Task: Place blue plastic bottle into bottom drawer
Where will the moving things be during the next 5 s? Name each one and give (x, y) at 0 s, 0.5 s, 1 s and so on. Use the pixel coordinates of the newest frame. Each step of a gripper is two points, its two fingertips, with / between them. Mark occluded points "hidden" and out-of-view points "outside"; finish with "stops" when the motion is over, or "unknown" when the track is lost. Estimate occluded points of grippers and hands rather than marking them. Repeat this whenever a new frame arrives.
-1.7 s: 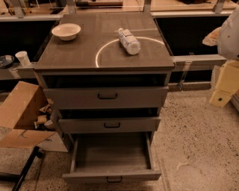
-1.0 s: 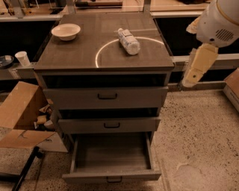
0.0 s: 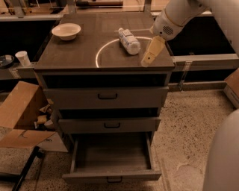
clear plastic bottle: (130, 41) (129, 41) (129, 41) (130, 41) (128, 41) (123, 40) (113, 37) (106, 35) (106, 35) (106, 35) (111, 27)
robot gripper: (143, 65)/(144, 35) (132, 58)/(135, 33) (125, 54)/(129, 33) (121, 52)/(126, 32) (120, 50)/(126, 34) (120, 48)/(125, 35) (117, 44)/(119, 32) (114, 42)/(114, 29) (115, 42)/(114, 28) (116, 43)/(115, 27) (123, 38)/(121, 20)

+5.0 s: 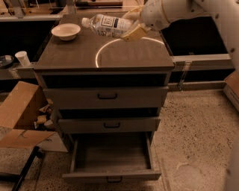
clear plastic bottle: (111, 27) (115, 45) (116, 59) (117, 73) (118, 86) (120, 105) (122, 124) (123, 137) (126, 146) (126, 155) (126, 158)
robot gripper: (123, 38)/(121, 20) (126, 56)/(125, 37) (127, 70)/(126, 53) (127, 84)/(127, 67) (127, 97)/(127, 81) (128, 115)/(128, 100) (129, 133)/(130, 119) (128, 145)/(130, 133) (130, 153)/(131, 142) (129, 161)/(131, 151) (129, 163)/(131, 154)

